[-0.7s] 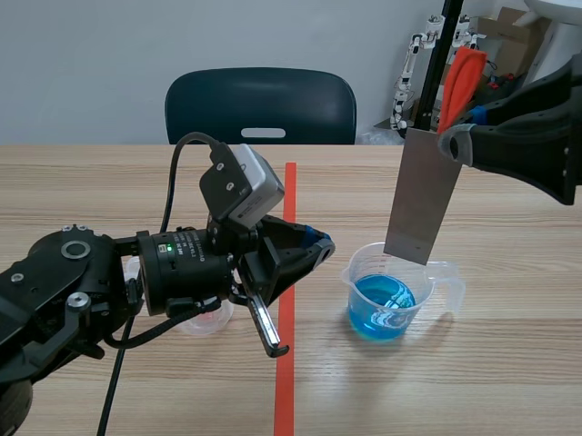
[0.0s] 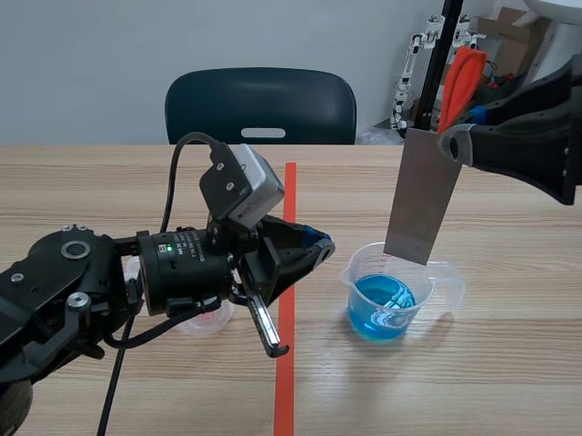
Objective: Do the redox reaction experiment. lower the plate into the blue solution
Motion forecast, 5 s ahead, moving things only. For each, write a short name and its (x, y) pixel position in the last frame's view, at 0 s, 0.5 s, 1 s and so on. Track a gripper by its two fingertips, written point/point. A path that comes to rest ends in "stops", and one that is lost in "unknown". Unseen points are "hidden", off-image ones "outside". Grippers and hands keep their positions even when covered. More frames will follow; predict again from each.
metal plate with red tab: (425, 187) (425, 187) (425, 187) (427, 186) (432, 182) (426, 195) (419, 209) (411, 224) (405, 238) (402, 249) (399, 260)
robot's left gripper: (330, 249)/(330, 249) (330, 249)/(330, 249) (295, 241)/(295, 241) (199, 275)/(199, 275) (69, 333)/(131, 400) (10, 389)/outside outside outside outside outside outside
robot's right gripper: (455, 132)/(455, 132) (455, 132)/(455, 132) (455, 133)/(455, 132) (455, 130)/(455, 130) (466, 126)/(466, 126) (464, 132)/(464, 132) (445, 161)/(446, 160) (437, 180)/(437, 179) (434, 198)/(434, 198) (425, 216)/(426, 215) (415, 239)/(415, 239)

